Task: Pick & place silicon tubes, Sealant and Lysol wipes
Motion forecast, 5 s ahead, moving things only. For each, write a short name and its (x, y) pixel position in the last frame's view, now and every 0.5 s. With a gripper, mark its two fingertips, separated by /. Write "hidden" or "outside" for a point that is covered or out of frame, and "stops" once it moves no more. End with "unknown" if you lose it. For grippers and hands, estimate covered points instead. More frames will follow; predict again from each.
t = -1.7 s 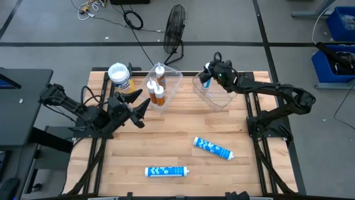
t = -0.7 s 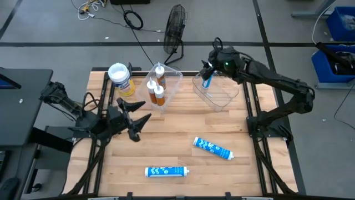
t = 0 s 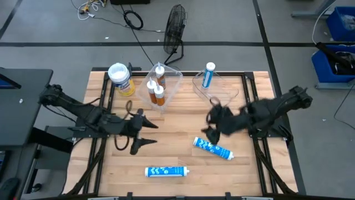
blue silicone tube with white cap: (166, 172) (166, 172) (166, 172) (166, 172) (166, 172) (166, 172) (166, 171) (164, 166) stops
robot's left gripper: (158, 127)/(158, 140) (165, 143)/(163, 155) (159, 162)/(159, 173) (166, 163)/(167, 174) (172, 163)/(172, 174) (176, 165)/(175, 177) (154, 171)/(154, 183) (152, 165)/(154, 176) (152, 164)/(154, 175) (152, 165)/(154, 174) (153, 164)/(155, 173)
robot's right gripper: (201, 129)/(207, 121) (200, 149)/(207, 142) (203, 159)/(207, 151) stops

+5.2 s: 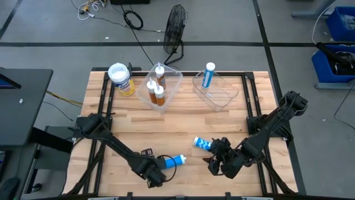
blue silicone tube with white cap: (165, 164) (172, 153) (173, 143) (174, 141) (177, 139) (183, 138) (186, 137) (187, 136) (191, 131) (197, 125) (207, 110)
robot's left gripper: (153, 164)/(155, 173) (160, 155)/(163, 163) (163, 143)/(167, 151) (164, 142)/(168, 149) (165, 139)/(170, 147) (173, 140)/(177, 148) (178, 137)/(182, 145) (178, 137)/(182, 145) (178, 135)/(183, 144) (178, 137)/(183, 147) (177, 141)/(182, 151)
robot's right gripper: (203, 159)/(208, 151) (203, 155)/(208, 147) (205, 147)/(209, 139) (206, 146)/(210, 138) (202, 142)/(205, 143) (198, 128)/(201, 131) (197, 123)/(199, 127) (197, 122)/(198, 125) (197, 124)/(199, 126) (199, 122)/(201, 123) (214, 98)/(216, 98)

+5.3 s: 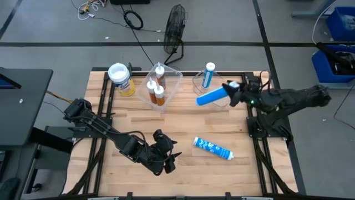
blue silicone tube with white cap: (217, 94) (222, 90) (226, 87) (228, 84) (227, 83) (223, 83) (223, 86) stops
robot's left gripper: (177, 142)/(181, 152) (177, 141)/(182, 150) (179, 131)/(185, 138) (182, 127)/(186, 134) (183, 121)/(187, 129) (183, 118)/(187, 125) stops
robot's right gripper: (222, 84)/(226, 82) (223, 76)/(231, 72) (221, 74)/(228, 70) (225, 73)/(233, 70) (223, 71)/(231, 68) (219, 72)/(227, 71) (221, 73)/(229, 72) (219, 73)/(227, 72) (217, 73)/(226, 72) (217, 71)/(226, 69) (220, 65)/(229, 58)

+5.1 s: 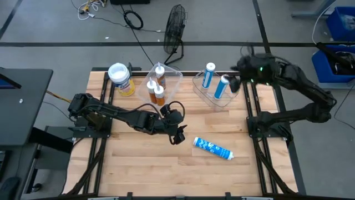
blue silicone tube with white cap: (213, 148) (213, 148) (213, 148) (213, 148) (213, 148) (213, 149) (213, 149) (212, 149) (210, 147) (207, 145) (201, 140)
robot's left gripper: (183, 117)/(187, 125) (184, 125)/(187, 133) (187, 130)/(187, 138) (195, 135)/(193, 146) (193, 136)/(192, 147) (192, 137)/(191, 149) (190, 139)/(190, 150) (190, 138)/(190, 150) (189, 138)/(189, 150) (189, 129)/(188, 141) (184, 129)/(182, 141)
robot's right gripper: (222, 73)/(229, 66) (223, 118)/(228, 110) (221, 143)/(225, 134) (223, 150)/(228, 143) (225, 155)/(228, 146) (225, 162)/(228, 150) (225, 165)/(227, 154) (224, 163)/(227, 154) (222, 160)/(225, 153) (224, 156)/(226, 148) (215, 150)/(218, 142)

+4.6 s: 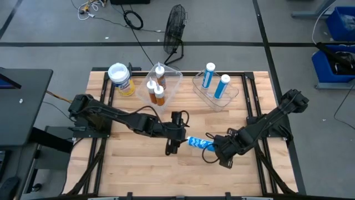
blue silicone tube with white cap: (207, 145) (200, 139) (193, 133) (191, 133) (191, 132) (191, 132) (192, 131) (204, 124) (205, 117) (207, 110) (207, 101)
robot's left gripper: (189, 127)/(188, 139) (184, 127)/(181, 139) (182, 123)/(180, 134) (181, 122)/(178, 133) (180, 122)/(179, 131) (180, 123)/(179, 131) (181, 122)/(180, 131) (192, 121)/(193, 131) (201, 120)/(203, 129) (202, 116)/(205, 125) (204, 105)/(207, 114)
robot's right gripper: (223, 155)/(225, 147) (212, 148)/(215, 141) (203, 143)/(207, 136) (201, 145)/(204, 139) (200, 144)/(204, 138) (201, 149)/(205, 139) (204, 127)/(209, 117) (223, 98)/(231, 90) (215, 103)/(223, 93) (233, 91)/(239, 81) (230, 102)/(232, 87)

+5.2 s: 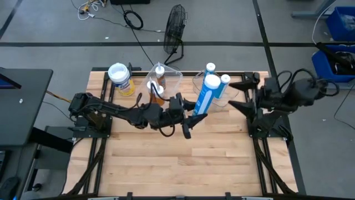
blue silicone tube with white cap: (206, 97) (206, 99) (207, 102) (207, 103) (210, 101) (221, 91) (220, 87) (217, 85) (214, 84) (210, 83) (210, 83)
robot's left gripper: (204, 103)/(207, 113) (204, 105)/(207, 114) (205, 108)/(207, 118) (205, 109)/(207, 119) (204, 108)/(207, 118) (202, 104)/(206, 115) (186, 90)/(192, 102) (185, 93)/(190, 104) (185, 96)/(191, 106) (186, 100)/(190, 110) (185, 101)/(190, 111)
robot's right gripper: (229, 101)/(230, 85) (218, 103)/(214, 87) (208, 102)/(201, 87) (201, 99)/(196, 87) (199, 95)/(196, 86) (207, 86)/(206, 77) (215, 70)/(219, 64) (207, 74)/(214, 71) (200, 72)/(208, 69) (201, 69)/(209, 67) (207, 69)/(214, 67)

